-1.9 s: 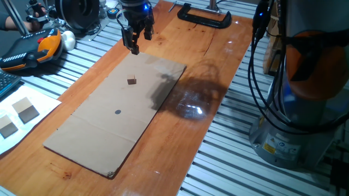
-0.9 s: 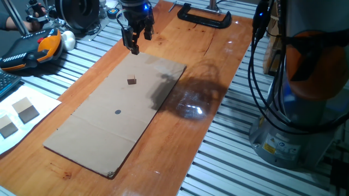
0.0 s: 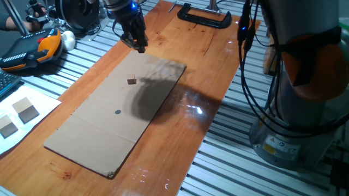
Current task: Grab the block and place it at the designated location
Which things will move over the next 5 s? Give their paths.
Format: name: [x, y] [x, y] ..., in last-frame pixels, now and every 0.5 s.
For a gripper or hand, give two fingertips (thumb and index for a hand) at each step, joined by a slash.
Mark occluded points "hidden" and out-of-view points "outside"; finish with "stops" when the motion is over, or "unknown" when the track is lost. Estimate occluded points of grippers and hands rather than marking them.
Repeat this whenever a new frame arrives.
operator's hand: [34, 22]/[40, 24] [34, 22]/[40, 24] [27, 12]/[33, 13] [20, 2]/[25, 1] outside [17, 2]/[23, 3] [20, 6]/[27, 8] [22, 8]/[28, 10] [23, 11]/[29, 12] [23, 14]/[30, 15] [24, 15]/[31, 16]
gripper: [142, 51]/[145, 46] [144, 49]/[144, 49] [143, 49]/[143, 49] [143, 49]/[143, 49] [140, 51]/[141, 49] [126, 61]/[134, 53] [120, 69]/[130, 59] [121, 74]/[132, 64] [123, 77]/[132, 67] [126, 82]/[133, 70] [128, 83]/[133, 71]

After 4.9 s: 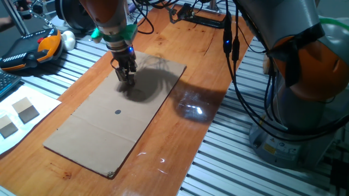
small wooden block: [131, 79] [131, 79] [131, 79] [132, 79] [131, 78] [129, 75] [129, 75] [129, 76] [125, 77] [116, 89] [115, 98]
operator's hand: [24, 15]/[31, 16] [24, 16]/[31, 17] [25, 16]/[31, 17] [25, 16]/[31, 17] [23, 14]/[30, 15] [20, 9]/[27, 11] [19, 6]/[25, 8] [17, 4]/[24, 5] [16, 4]/[23, 4] [20, 5]/[27, 5] [21, 8]/[28, 9]
gripper: [128, 83]/[133, 71] [128, 82]/[133, 71] [129, 82]/[133, 72] [131, 82]/[133, 74] [131, 81]/[132, 76] [129, 76]/[131, 71] [128, 77]/[131, 71] [128, 77]/[132, 72] [125, 78]/[130, 73] [115, 88]/[120, 82] [111, 101]/[117, 95]

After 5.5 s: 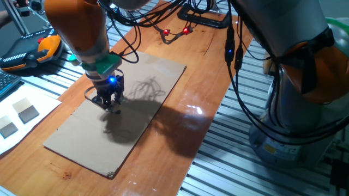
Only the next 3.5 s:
operator's hand: [22, 11]/[28, 13] [23, 14]/[30, 15] [25, 14]/[31, 15] [25, 14]/[31, 15] [24, 13]/[30, 14] [22, 11]/[29, 12] [20, 6]/[27, 6] [19, 3]/[26, 3]
gripper: [112, 108]/[117, 103] [114, 111]/[119, 105] [116, 112]/[121, 106] [117, 112]/[122, 106] [115, 113]/[121, 107] [113, 109]/[121, 101] [116, 102]/[122, 96] [126, 86]/[126, 86]

